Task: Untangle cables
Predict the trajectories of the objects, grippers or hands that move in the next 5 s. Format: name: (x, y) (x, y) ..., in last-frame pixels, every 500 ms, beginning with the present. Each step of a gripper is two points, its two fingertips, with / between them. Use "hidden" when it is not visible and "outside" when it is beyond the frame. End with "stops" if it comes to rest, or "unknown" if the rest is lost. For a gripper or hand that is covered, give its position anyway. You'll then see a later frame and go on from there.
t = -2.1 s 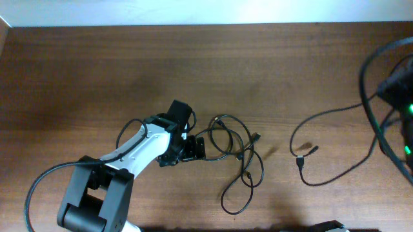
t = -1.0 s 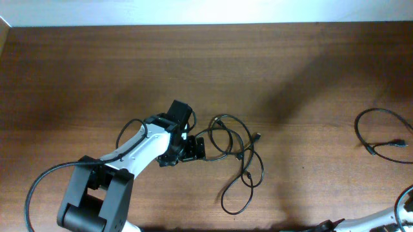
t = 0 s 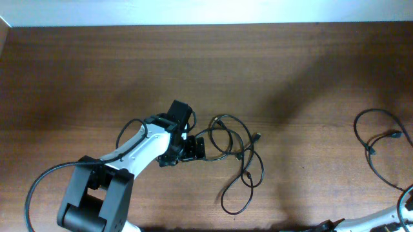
black cable 1: (387, 146) (387, 147) (388, 148) (388, 148) (388, 148) (391, 153) (396, 159) (400, 165) stops
black cable 2: (240, 164) (240, 164) (240, 164) (240, 164) (240, 164) (240, 164) (240, 164) (240, 164) (240, 164) (240, 165) (246, 142)
robot's right gripper: outside outside (407, 78)/outside (365, 101)/(392, 119) (351, 111)/(378, 126) (368, 120)/(396, 137) (410, 148)/outside (406, 63)/outside (282, 96)/(316, 94) (246, 166)/(273, 160) (263, 165)/(263, 165)

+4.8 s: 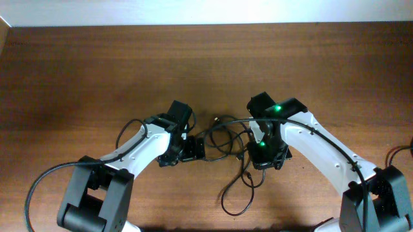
black cable 2: (240, 165) (256, 108) (263, 85) (268, 92) (268, 93) (271, 93) (272, 93) (283, 95) (315, 103) (356, 114) (394, 119)
black cable 3: (224, 140) (223, 131) (240, 114) (248, 128) (248, 128) (252, 130) (244, 132) (219, 133) (191, 135) (165, 141) (156, 128)
robot's left gripper: (174, 162)/(202, 157) (174, 162)/(202, 157) (174, 162)/(202, 157) (170, 165)/(199, 164) (216, 164)/(239, 165) (245, 167)/(264, 177) (242, 150)/(242, 150) (160, 150)/(160, 150) (131, 140)/(131, 140) (71, 164)/(71, 164) (64, 169)/(64, 169)
robot's right gripper: (260, 168)/(260, 168) (270, 85)/(270, 85) (282, 33)/(282, 33) (291, 40)/(291, 40) (293, 44)/(293, 44) (299, 46)/(299, 46) (299, 47)/(300, 47) (344, 39)/(345, 39) outside outside outside

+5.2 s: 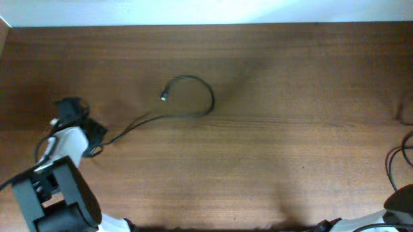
black cable 2: (407, 114) (376, 104) (385, 102) (384, 103) (390, 103) stops
black cable 3: (165, 108) (194, 103) (203, 106) (203, 106) (207, 107) (216, 105) (216, 105) (215, 106) (219, 104) (254, 76) (330, 78)
robot's left gripper: (93, 140)/(93, 140) (137, 126)/(137, 126) (156, 126)/(156, 126) (155, 128)/(155, 128) (163, 133)/(173, 130) (161, 138)/(187, 130) (161, 138)/(187, 130) (148, 132)/(178, 128) (144, 126)/(174, 123) stops
robot's right gripper: outside outside (405, 68)/(405, 68) (369, 76)/(396, 91) (382, 47)/outside (282, 58)/(315, 68) (235, 79)/(264, 87) (223, 103)/(244, 110) (232, 105)/(232, 105) (277, 65)/(277, 65) (364, 66)/(364, 66)

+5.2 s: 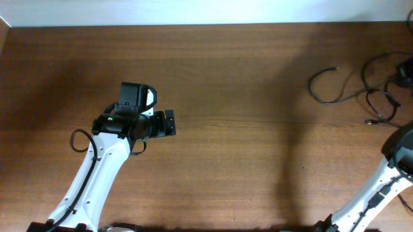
black cable 3: (360, 79) (356, 74) (352, 64) stops
robot's left gripper: (143, 126)/(174, 123) (143, 126)/(174, 123) (143, 126)/(174, 123) (143, 126)/(174, 123) (143, 127)/(174, 123) (143, 127)/(174, 123) (143, 127)/(174, 123) (143, 127)/(174, 123) (143, 127)/(174, 123) (142, 146)/(172, 142) (150, 147)/(178, 149)
robot's right gripper: (391, 78)/(391, 78) (388, 60)/(388, 60) (377, 46)/(382, 64) (370, 44)/(384, 70) (331, 45)/(364, 62) (262, 96)/(298, 97) (256, 106)/(289, 108) stops

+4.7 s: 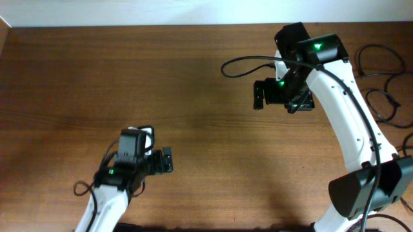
robot's left gripper: (141, 158)/(170, 155) (148, 142)/(177, 146) (147, 138)/(177, 147) (144, 136)/(176, 148) (129, 139)/(163, 144) (129, 139)/(163, 144) (119, 140)/(154, 142) stops
robot's right gripper: (255, 106)/(288, 108) (255, 107)/(288, 108) (255, 107)/(288, 108) (255, 107)/(288, 108) (255, 106)/(288, 108) (255, 106)/(288, 108) (255, 106)/(288, 108) (255, 106)/(288, 108) (255, 106)/(288, 108) (237, 95)/(270, 91) (240, 81)/(277, 79)

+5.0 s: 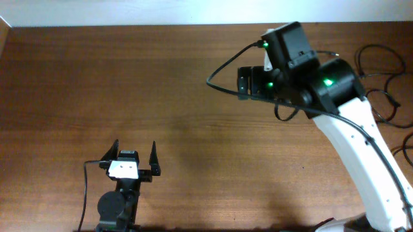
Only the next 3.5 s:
robot's right gripper: (240, 81)/(277, 79) (249, 89)/(286, 88) (294, 110)/(326, 116) (296, 116)/(326, 118) (297, 131)/(325, 132) (300, 138)/(328, 141) (299, 139)/(333, 140) (299, 141)/(334, 138)

